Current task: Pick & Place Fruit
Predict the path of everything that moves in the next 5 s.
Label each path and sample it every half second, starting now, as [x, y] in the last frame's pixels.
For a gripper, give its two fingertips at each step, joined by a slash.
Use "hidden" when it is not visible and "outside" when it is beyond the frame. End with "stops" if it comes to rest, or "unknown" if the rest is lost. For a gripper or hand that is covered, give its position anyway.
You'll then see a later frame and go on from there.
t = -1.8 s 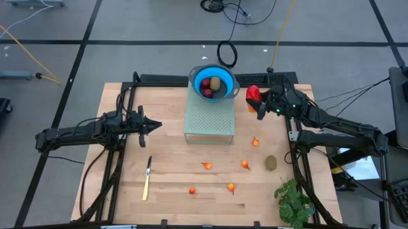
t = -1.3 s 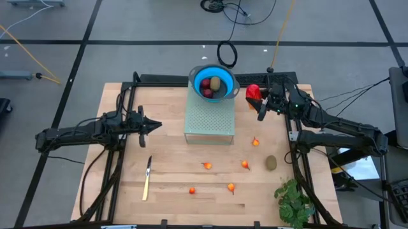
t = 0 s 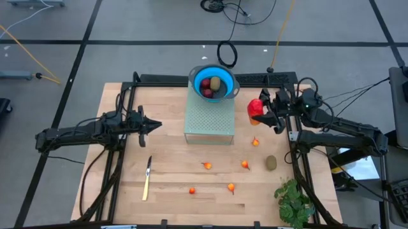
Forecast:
red and orange fruit: [256, 112] [266, 116] [265, 116] [272, 104] [275, 98] [269, 92] [265, 84] [260, 76] [255, 69] [242, 63] [230, 65]
robot's right gripper: [253, 116]/[248, 106] [264, 122]/[257, 111] [264, 120]/[257, 109] [272, 104]/[266, 92] [276, 102]/[271, 90] [253, 89]/[253, 82] [254, 77]/[258, 75] [254, 71]/[259, 70] [252, 65]/[258, 64] [233, 60]/[240, 54] [216, 65]/[222, 56]

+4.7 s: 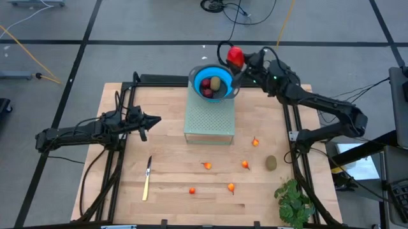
red and orange fruit: [235, 60] [227, 68] [219, 76] [215, 80] [217, 81] [217, 81] [218, 82] [218, 83] [217, 86] [216, 91] [218, 92]
robot's right gripper: [227, 60]/[234, 53] [210, 72]/[214, 63] [208, 81]/[211, 71] [210, 85]/[212, 75] [212, 84]/[214, 74] [211, 86]/[214, 76] [211, 86]/[214, 76] [210, 84]/[214, 73] [209, 81]/[213, 71] [209, 84]/[211, 78] [214, 83]/[214, 81]

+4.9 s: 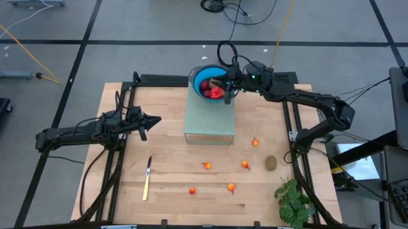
robot's right gripper: [212, 81]/[213, 79] [222, 97]/[222, 97] [234, 124]/[234, 124] [250, 143]/[250, 143] [264, 154]/[264, 154] [271, 160]/[273, 160] [275, 165]/[283, 163] [279, 168]/[287, 165] [275, 166]/[284, 163] [271, 165]/[285, 160] [269, 162]/[283, 158]

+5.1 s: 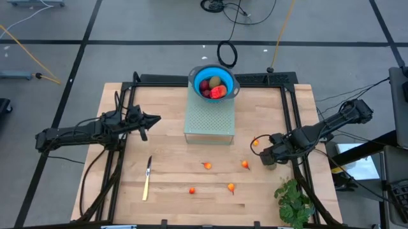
brown kiwi: [271, 163] [271, 162] [271, 162] [271, 161] hidden [238, 146] [239, 139] [240, 130] [242, 118] [242, 108] [241, 99]
robot's right gripper: [268, 162]/[283, 158] [267, 162]/[281, 161] [263, 163]/[277, 163] [267, 164]/[276, 164] [242, 160]/[247, 160] [232, 149]/[233, 146] [235, 141]/[234, 132] [232, 136]/[235, 125] [235, 120]/[240, 110] [235, 115]/[241, 106] [235, 107]/[240, 97]

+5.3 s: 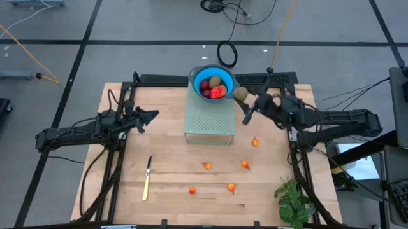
brown kiwi: [241, 94] [230, 84] [221, 77] [221, 78] [221, 80] [223, 82] [227, 85] stops
robot's right gripper: [233, 95]/[239, 86] [221, 82]/[226, 73] [215, 78]/[220, 70] [214, 79]/[218, 73] [216, 82]/[220, 76] [215, 83]/[221, 74] [219, 77]/[224, 69] [227, 89]/[230, 82] [235, 109]/[235, 109] [245, 128]/[245, 128] [250, 138]/[250, 138]

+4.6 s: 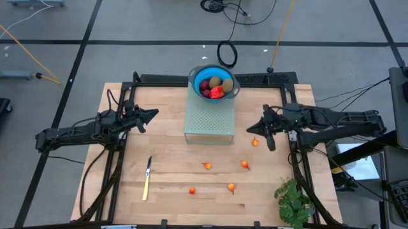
robot's right gripper: [247, 131]/[247, 131] [250, 139]/[250, 139] [261, 144]/[262, 143] [262, 147]/[264, 144] [259, 150]/[265, 146] [255, 144]/[264, 142] [252, 143]/[262, 142] [250, 143]/[260, 141] [251, 143]/[261, 141] stops

